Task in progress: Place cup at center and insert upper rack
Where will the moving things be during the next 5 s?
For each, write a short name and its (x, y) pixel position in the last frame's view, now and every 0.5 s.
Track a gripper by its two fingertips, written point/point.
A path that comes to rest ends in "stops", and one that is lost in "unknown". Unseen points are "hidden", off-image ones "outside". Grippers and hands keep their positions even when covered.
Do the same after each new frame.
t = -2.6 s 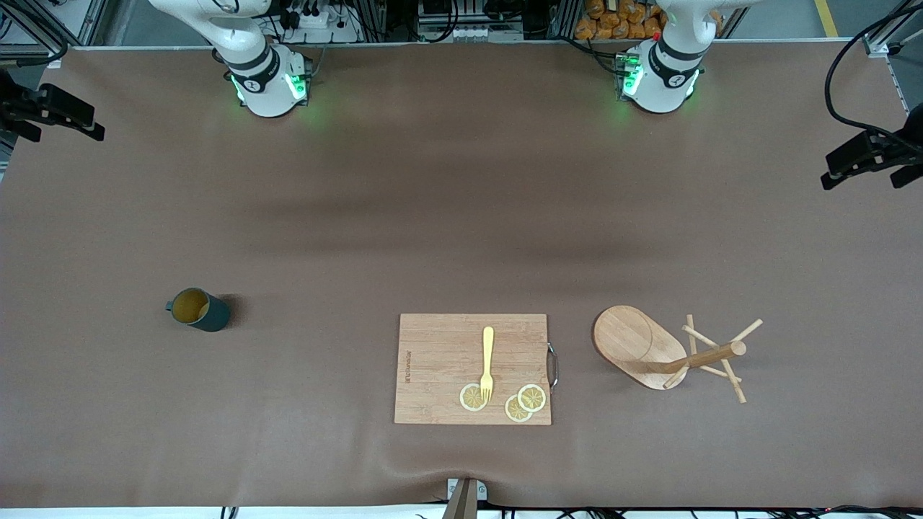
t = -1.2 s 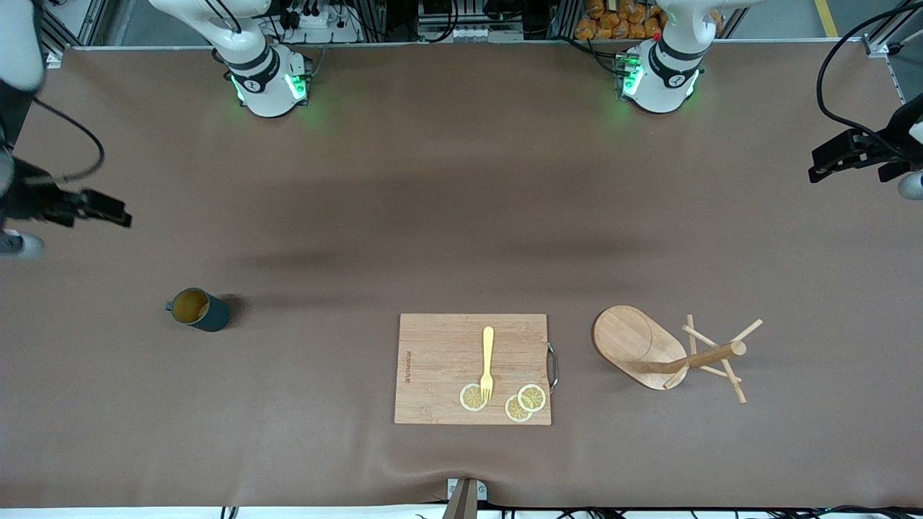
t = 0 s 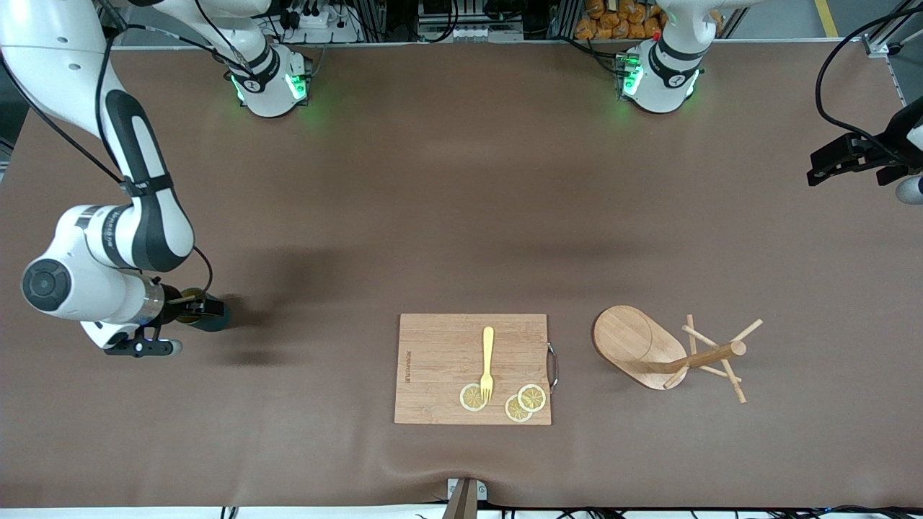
dark teal cup: (200, 310) (205, 312) (210, 313) (235, 311) (293, 302) (323, 297) hidden (457, 215) hidden hidden hidden
robot's right gripper: (177, 312)/(217, 312) (188, 308)/(226, 308) (207, 305)/(224, 305) (224, 314)/(226, 314) (277, 303)/(279, 303) (377, 258)/(380, 258) (431, 223)/(433, 223) (469, 201)/(471, 201) (476, 196)/(478, 197) stops

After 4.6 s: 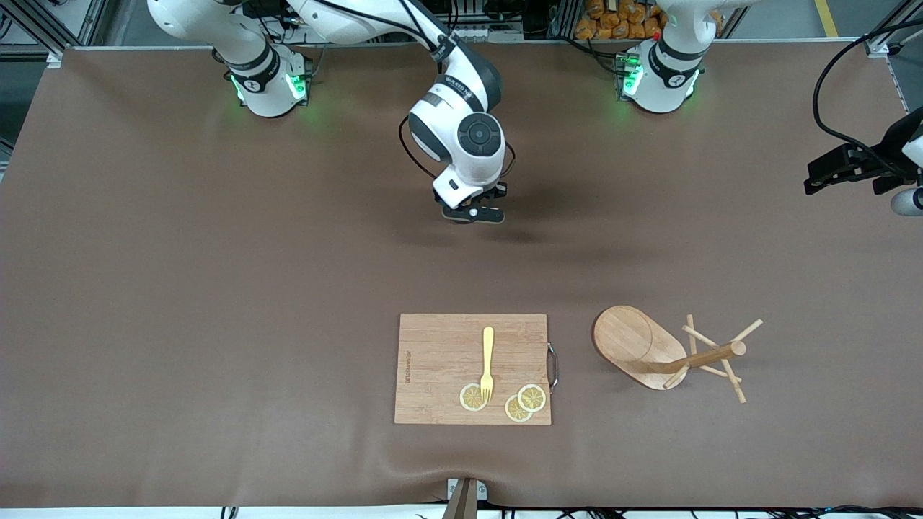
robot's left gripper: (808, 190)/(871, 189) (809, 191)/(872, 191) (806, 192)/(870, 192) (801, 191)/(865, 192) (797, 191)/(861, 192) (760, 191)/(821, 187) (674, 202)/(730, 190) (580, 211)/(631, 192) (485, 211)/(531, 191) (424, 199)/(466, 178) (406, 189)/(440, 166)
robot's right gripper: (476, 198)/(478, 198) (474, 200)/(484, 201) (469, 201)/(498, 203) (457, 208)/(497, 207) (380, 217)/(430, 214) (231, 205)/(287, 207) (71, 209)/(130, 208) outside/(44, 190) outside/(48, 183) outside/(61, 175) (12, 175)/(72, 170)

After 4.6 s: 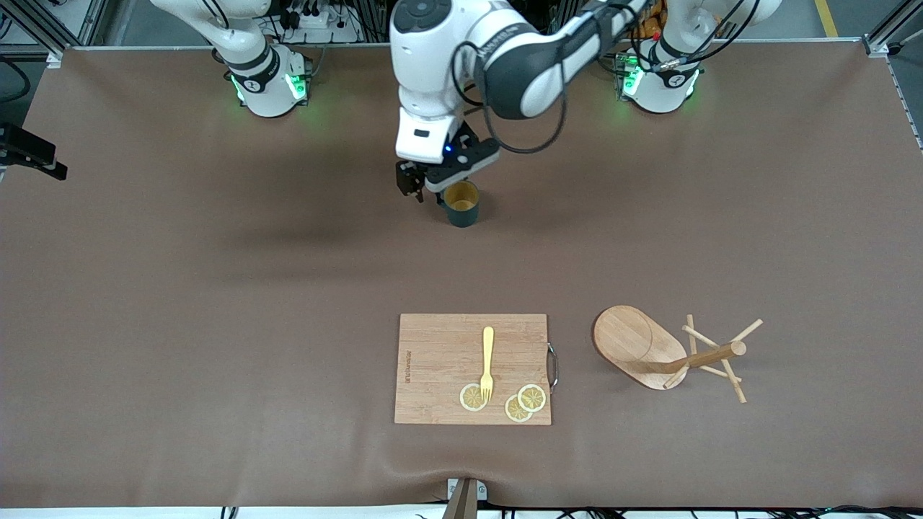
robot's left gripper: (419, 196)/(460, 175) (405, 190)/(439, 167) (409, 193)/(438, 169) (404, 191)/(431, 165) (412, 196)/(433, 169) (421, 201)/(435, 174) (429, 210)/(441, 186) (433, 208)/(440, 192) stops
robot's right gripper: outside/(62, 174) (14, 173)/(74, 168) (17, 168)/(77, 164) (20, 166)/(78, 161) (22, 163)/(80, 160) (24, 161)/(82, 158) (24, 161)/(82, 158) (24, 161)/(82, 158) (28, 161)/(86, 158) stops

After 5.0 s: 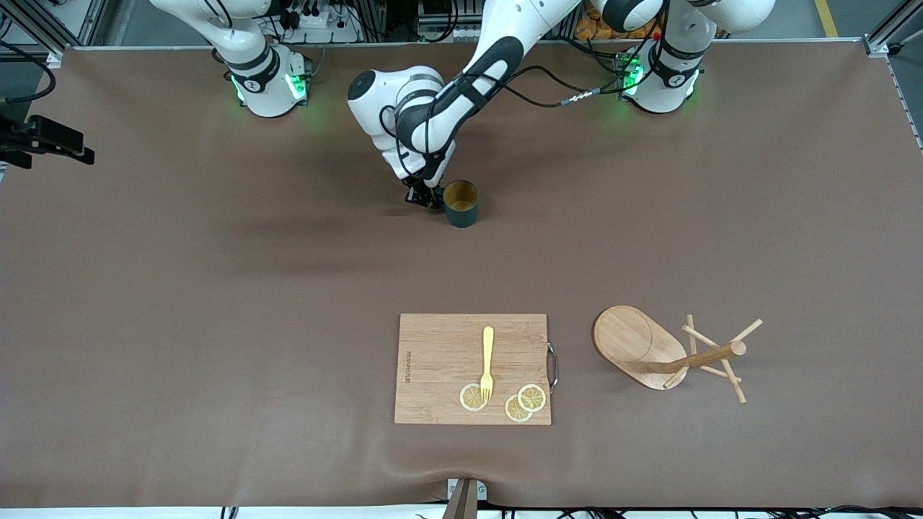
dark teal cup: (460, 203) (459, 204) (458, 204) (463, 210) (471, 219) (496, 231) (541, 248) (587, 264) (631, 281) (644, 291) (651, 300)
robot's left gripper: (434, 206)/(439, 194) (434, 204)/(438, 196) (432, 203)/(435, 197) (429, 209)/(431, 201) (434, 217)/(436, 209) (456, 228)/(456, 217) (520, 248)/(521, 236) (579, 260)/(580, 247) (622, 278)/(624, 265) (647, 288)/(648, 276) (658, 299)/(658, 286)

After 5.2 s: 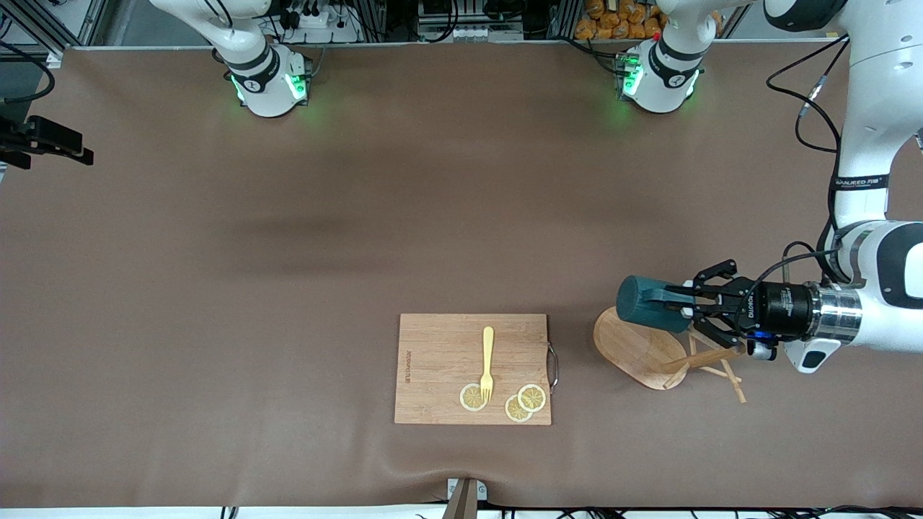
dark teal cup: (653, 304) (659, 312) (666, 319) (673, 324) (677, 329) (681, 333) (683, 337) (681, 337) (687, 337) stops
robot's left gripper: (664, 303)/(665, 291) (674, 311)/(674, 299) (682, 314)/(681, 302) (692, 319)/(690, 307) (692, 323)/(690, 311) (702, 328)/(700, 316) (696, 330)/(693, 319) (695, 331)/(692, 320) (703, 328)/(700, 317) (714, 332)/(710, 321) (710, 332)/(706, 321)
robot's right gripper: (31, 163)/(90, 159) (34, 164)/(93, 159) (34, 164)/(94, 159) (34, 164)/(93, 159) (33, 166)/(93, 161) (32, 174)/(93, 168) (35, 174)/(96, 168) (36, 174)/(97, 168) (40, 176)/(101, 169) stops

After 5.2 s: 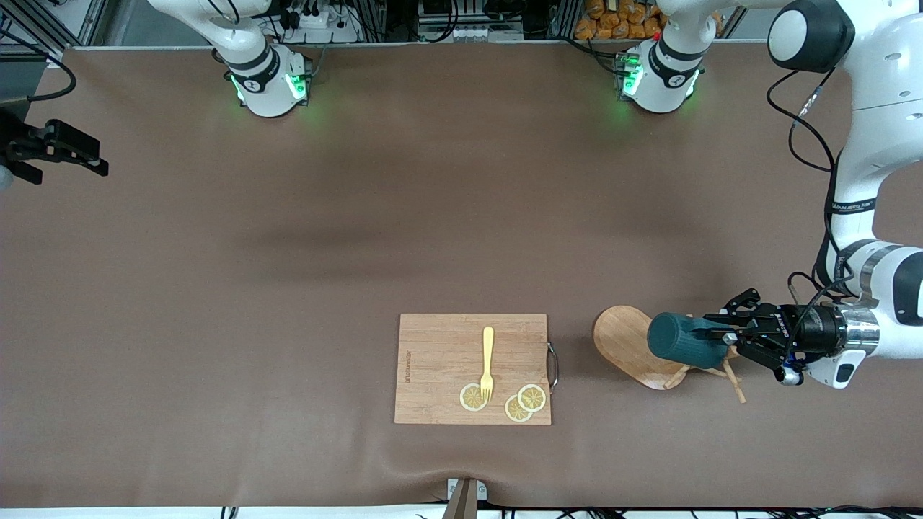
robot's left gripper: (708, 332)/(704, 321) (707, 335)/(704, 324) (707, 337)/(703, 326) (711, 345)/(701, 317) (734, 353)/(714, 304) (770, 340)/(744, 289) (778, 295)/(759, 250) (730, 246)/(740, 217) (714, 219)/(755, 198) (705, 217)/(758, 202) (739, 199)/(796, 189)

